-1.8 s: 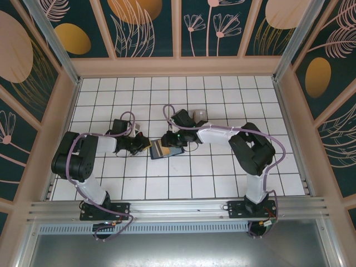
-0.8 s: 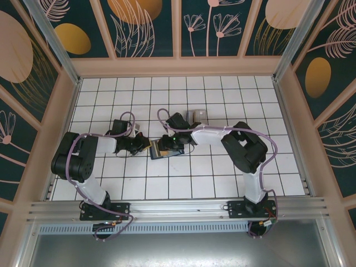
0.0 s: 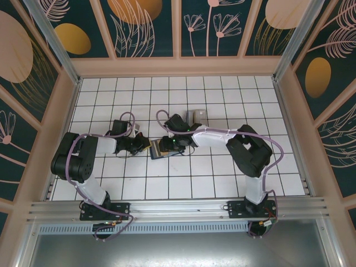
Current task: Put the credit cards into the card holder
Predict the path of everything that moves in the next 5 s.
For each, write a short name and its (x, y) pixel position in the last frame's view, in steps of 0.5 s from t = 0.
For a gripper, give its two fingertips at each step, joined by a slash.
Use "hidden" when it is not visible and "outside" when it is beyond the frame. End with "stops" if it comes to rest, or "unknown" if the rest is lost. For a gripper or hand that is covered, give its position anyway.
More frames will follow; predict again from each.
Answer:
robot's right gripper: (162, 149)/(167, 149) (163, 150)/(169, 149) (160, 151)/(165, 151) (159, 151)/(164, 150) (159, 148)/(165, 147) (156, 144)/(162, 144) (155, 144)/(162, 143) (154, 144)/(159, 142) (157, 141)/(164, 139) (169, 142)/(177, 141) (168, 145)/(176, 144)

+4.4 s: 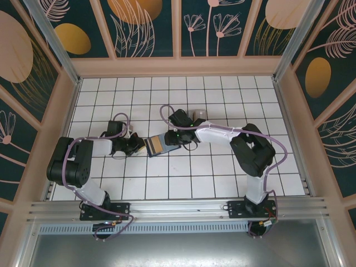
robot's right gripper: (168, 141)/(176, 140) (168, 144)/(176, 144) (171, 144)/(179, 144) (170, 145)/(176, 144) (170, 142)/(178, 142) (169, 145)/(176, 144) (168, 144)/(174, 144) (169, 142)/(175, 142) (168, 142)/(174, 141) (166, 142)/(171, 142) (162, 142)/(167, 141)

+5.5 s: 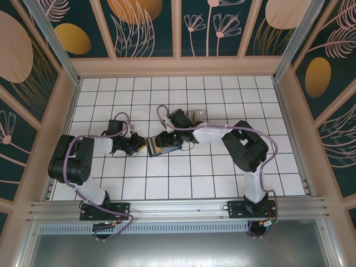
robot's left gripper: (146, 145)/(147, 144) (146, 145)/(149, 141) stops
robot's right gripper: (156, 145)/(162, 144) (152, 145)/(160, 145) (156, 144)/(164, 143) (161, 142)/(170, 141) (150, 147)/(157, 146) (155, 143)/(162, 142) (193, 103)/(204, 104) (194, 114)/(205, 116) (190, 116)/(199, 118) (187, 118)/(195, 119) (186, 116)/(193, 118)

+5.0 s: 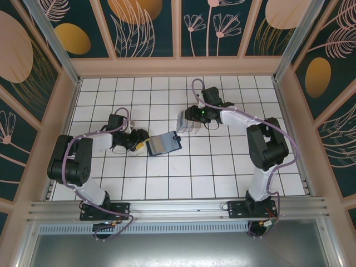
gold credit card: (191, 118) (190, 117) (193, 117) (186, 126) (168, 142) (166, 144) (165, 145) (164, 143) (163, 143) stops
robot's left gripper: (143, 144)/(149, 138) (143, 144)/(150, 138) (144, 144)/(149, 139) (143, 145)/(145, 143) (145, 144)/(145, 144) (144, 148)/(147, 145) (146, 149)/(147, 149) (146, 144)/(146, 144) stops
robot's right gripper: (186, 116)/(193, 118) (188, 116)/(190, 116) (192, 115)/(192, 115) (187, 123)/(187, 123) (168, 142)/(168, 142) (170, 142)/(170, 142) (168, 145)/(168, 145) (167, 142)/(167, 142) (166, 143)/(166, 143) stops

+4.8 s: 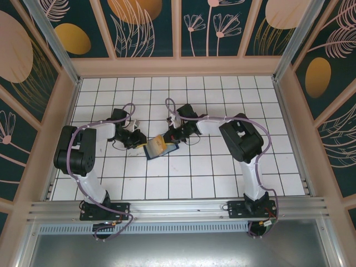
gold credit card: (160, 144) (160, 145) (160, 145) (157, 147) (155, 148) (153, 148) (150, 150) stops
robot's right gripper: (163, 143)/(163, 143) (167, 145)/(167, 145) (164, 144)/(165, 144) (160, 146)/(160, 146) (157, 149)/(158, 149) (157, 148)/(160, 148) (154, 149)/(156, 149) (157, 149)/(161, 148) (160, 141)/(167, 140) (161, 152)/(170, 151) (156, 151)/(166, 150)

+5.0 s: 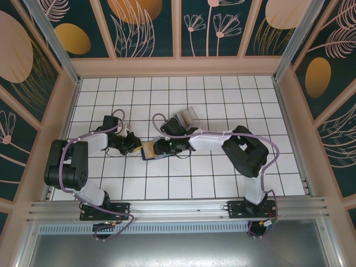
clear plastic card stand: (186, 120) (186, 120) (186, 120) (186, 120) (186, 120) (185, 121) (184, 122) (183, 123) (180, 124) (176, 124) (175, 124)
robot's right gripper: (156, 151)/(166, 150) (150, 154)/(157, 153) (145, 155)/(151, 154) (135, 155)/(141, 153) (153, 138)/(162, 134) (181, 117)/(192, 117) (181, 117)/(192, 117) (179, 118)/(188, 118) (178, 119)/(184, 119) (180, 119)/(180, 119) (185, 113)/(186, 113)

